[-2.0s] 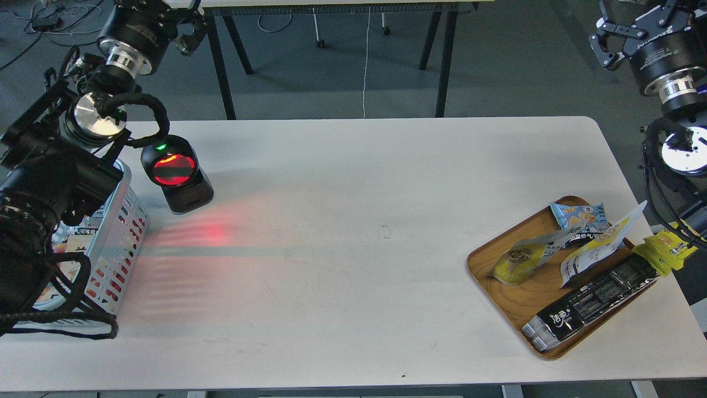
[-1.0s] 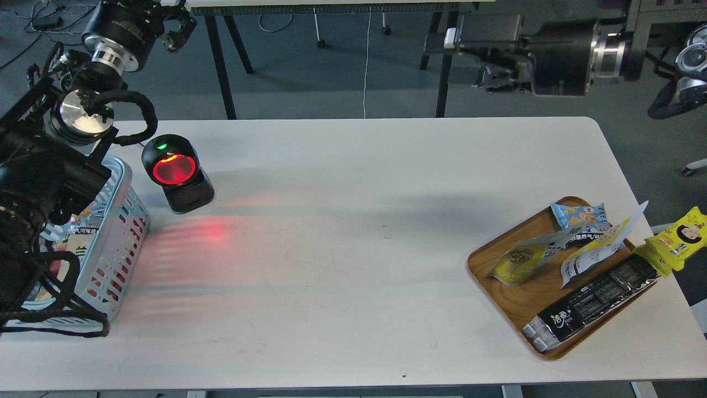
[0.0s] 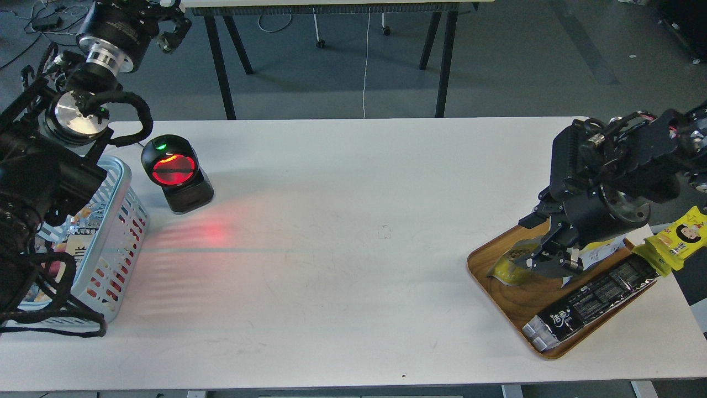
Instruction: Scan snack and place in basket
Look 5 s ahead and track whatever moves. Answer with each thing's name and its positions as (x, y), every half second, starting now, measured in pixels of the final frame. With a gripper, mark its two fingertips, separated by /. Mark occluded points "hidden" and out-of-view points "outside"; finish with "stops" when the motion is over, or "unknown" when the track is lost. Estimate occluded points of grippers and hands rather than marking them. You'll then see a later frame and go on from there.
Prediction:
yellow and white snack pouch: (532, 254) (532, 254) (526, 251) (513, 234) (414, 181) (358, 203) (314, 227) (308, 245) (310, 247) (309, 253) (309, 253)
robot's right gripper: (518, 258)/(522, 227) (536, 245)/(538, 230) (543, 237)/(544, 233) (530, 222)/(530, 222) (444, 162)/(444, 162) (364, 193)/(364, 193) (332, 213)/(332, 213) (326, 233)/(326, 226) (322, 208)/(324, 177) (380, 77)/(410, 53) outside/(510, 16)

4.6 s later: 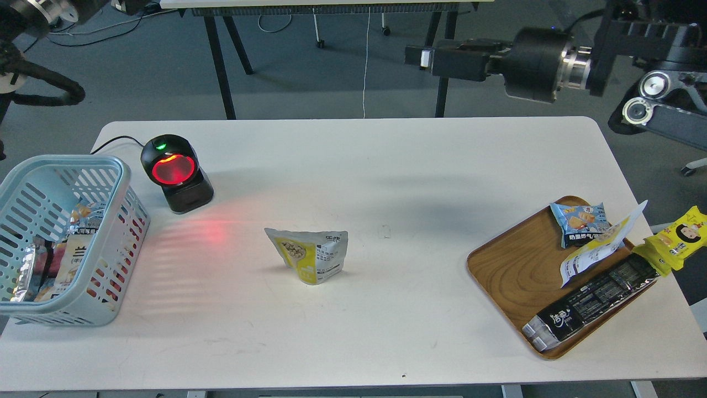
yellow and white snack pouch: (309, 253) (309, 253) (309, 253) (311, 250) (313, 247) (314, 243) (303, 232) (263, 202) (214, 192) stops
robot's left gripper: outside outside/(276, 9) (361, 165)/(333, 130) (355, 227)/(339, 193) (321, 228)/(311, 205) (315, 224)/(312, 218) (312, 225)/(312, 225) (252, 184)/(252, 184) (208, 173)/(208, 173) stops
robot's right gripper: (407, 49)/(436, 45) outside/(540, 7) outside/(587, 27) outside/(584, 40) outside/(580, 43) outside/(580, 43) outside/(581, 42) outside/(586, 38) stops

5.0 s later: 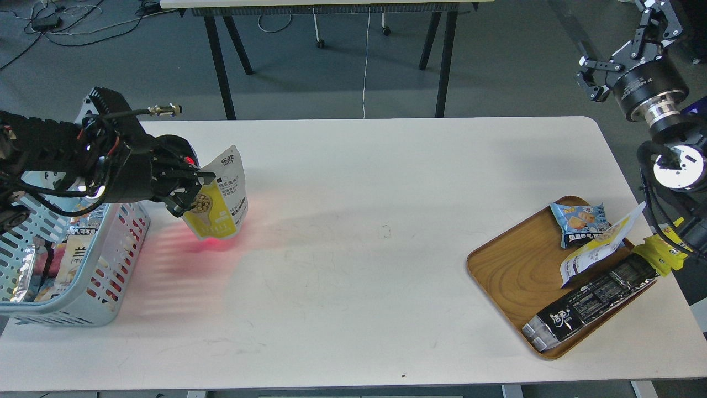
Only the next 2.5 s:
yellow and white snack pouch: (213, 196) (151, 157) (89, 119) (26, 153) (23, 200) (32, 213)
robot's left gripper: (205, 173)/(205, 173) (195, 152)/(195, 152) (59, 90)/(59, 90) outside (34, 143)/outside outside
robot's right gripper: outside/(584, 38) outside/(585, 38) outside/(585, 37) outside/(583, 38) outside/(584, 36) outside/(607, 3)

